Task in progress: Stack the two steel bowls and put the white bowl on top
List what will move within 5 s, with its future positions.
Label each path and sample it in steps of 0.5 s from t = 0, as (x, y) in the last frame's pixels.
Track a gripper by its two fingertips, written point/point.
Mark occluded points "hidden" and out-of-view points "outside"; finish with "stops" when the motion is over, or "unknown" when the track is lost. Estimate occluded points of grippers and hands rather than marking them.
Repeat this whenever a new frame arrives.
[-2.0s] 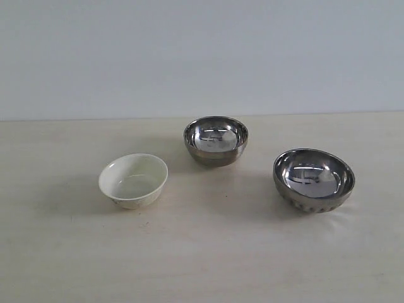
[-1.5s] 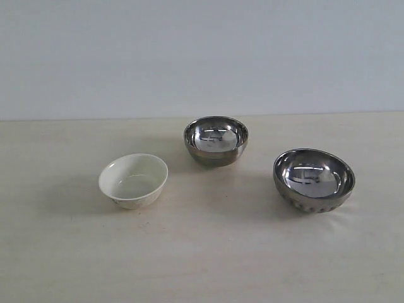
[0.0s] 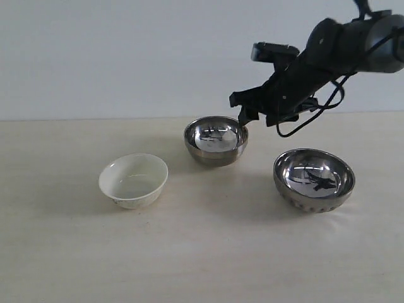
smooth steel bowl: (216, 141) (216, 141) (206, 146) (215, 150) (224, 159) (215, 196) (211, 211) (210, 209) stops
robot's right gripper: (240, 122)/(266, 123) (231, 139)/(253, 141) (226, 146)/(228, 146) (223, 116)/(225, 117) (257, 161)/(259, 161) (237, 191)/(238, 191) (240, 210)/(241, 210) (231, 216)/(249, 215) (234, 181)/(253, 179) (327, 150)/(349, 151) (348, 144)/(369, 146)

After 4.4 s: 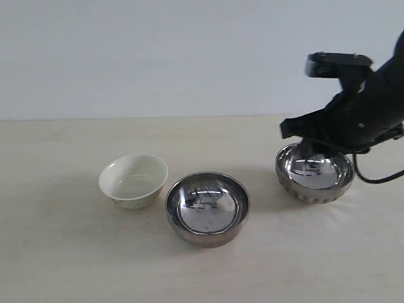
dimpled steel bowl: (315, 173) (315, 173) (315, 173) (313, 172) (314, 158) (268, 149) (221, 163) (212, 181) (204, 191) (201, 197) (207, 204)
robot's right gripper: (291, 157)/(312, 156) (352, 138)/(374, 140) (335, 162)/(354, 163) (333, 179)/(348, 180) (347, 162)/(348, 162) (298, 145)/(300, 146) (238, 156)/(239, 156) (241, 177)/(242, 177) (242, 192)/(243, 193) (227, 192)/(228, 193) (236, 195)/(240, 195)

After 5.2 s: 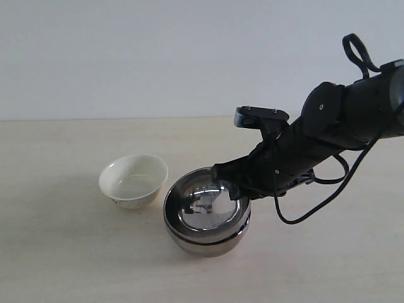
robot's right gripper: (229, 196)/(246, 196) (227, 198)/(245, 197) (230, 190)/(249, 188) (236, 185)/(243, 185) (240, 191)/(241, 191) (229, 196)/(253, 194) (229, 173)/(254, 170) (217, 104)/(243, 101) (152, 141)/(174, 136) (149, 163)/(170, 158) (151, 180)/(171, 174)

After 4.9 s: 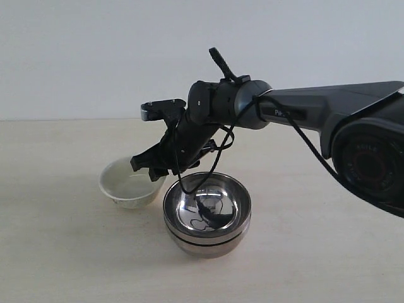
white bowl: (133, 181) (131, 187) (119, 167) (133, 152) (184, 163) (213, 177) (208, 185) (206, 190) (205, 193) (207, 201) (207, 204)
robot's right gripper: (151, 178)/(171, 173) (157, 180)/(158, 180) (143, 147)/(143, 147) (157, 138)/(158, 138) (234, 153)/(235, 153) (240, 164)/(240, 164) (233, 175)/(234, 175) (232, 182)/(232, 182) (232, 182)/(232, 182) (220, 182)/(242, 183) (234, 182)/(234, 182)

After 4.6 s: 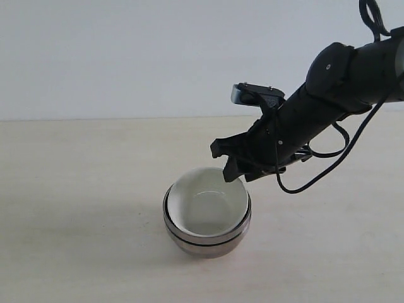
robot's right gripper: (223, 179)/(242, 179) (234, 181)/(234, 181) (233, 173)/(233, 173) (272, 139)/(272, 139) (350, 157)/(350, 157) (368, 180)/(368, 180) outside outside outside outside outside

